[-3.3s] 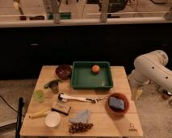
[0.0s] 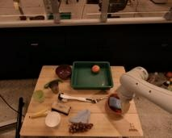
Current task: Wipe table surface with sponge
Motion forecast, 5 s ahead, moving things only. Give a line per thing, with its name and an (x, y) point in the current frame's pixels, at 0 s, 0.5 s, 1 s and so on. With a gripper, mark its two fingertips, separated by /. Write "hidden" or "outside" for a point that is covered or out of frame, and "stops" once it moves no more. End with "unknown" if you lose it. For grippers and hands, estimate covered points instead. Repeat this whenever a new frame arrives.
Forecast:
robot's right gripper: (124, 113)/(116, 94) (123, 115)/(115, 97) (121, 117)/(113, 98) (121, 117)/(114, 99) (121, 115)/(117, 97) (120, 113)/(118, 98) (120, 113)/(118, 97) (120, 112)/(119, 96) (119, 110)/(118, 96) (119, 111)/(118, 97) (119, 110)/(118, 101)

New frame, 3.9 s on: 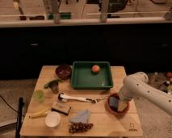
blue sponge: (117, 103) (117, 103) (117, 103) (116, 103) (116, 100) (117, 98) (116, 96) (116, 96) (115, 97) (114, 97) (113, 97)
robot's right gripper: (119, 111)/(118, 96) (119, 111)/(118, 97) (119, 111)/(118, 100) (118, 106)/(118, 105) (119, 105)/(119, 104) (120, 101)/(120, 100) (120, 99)/(120, 97) (119, 101)/(118, 98) (118, 102)/(118, 100) (117, 102)/(117, 101) (115, 103)/(115, 102)

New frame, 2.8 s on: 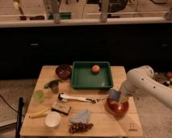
blue sponge: (117, 96) (116, 96) (115, 96) (114, 97) (113, 97) (113, 97) (112, 98) (111, 98) (110, 98) (109, 99) (103, 106)
robot's right gripper: (120, 98)/(120, 97) (119, 101)/(119, 98) (119, 101)/(119, 99) (117, 103)/(117, 100) (116, 103)/(116, 101) (115, 103)/(115, 102) (115, 105)/(114, 102) (114, 106)/(114, 104) (113, 104)/(113, 103) (112, 100)/(111, 99) (107, 108)/(106, 106)

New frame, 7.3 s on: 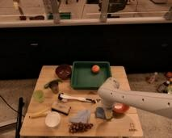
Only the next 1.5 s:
blue sponge: (103, 113) (101, 116) (101, 118) (104, 117)
robot's right gripper: (107, 114)/(106, 112) (102, 114)/(101, 112) (105, 120)/(105, 118) (108, 116)/(107, 114)

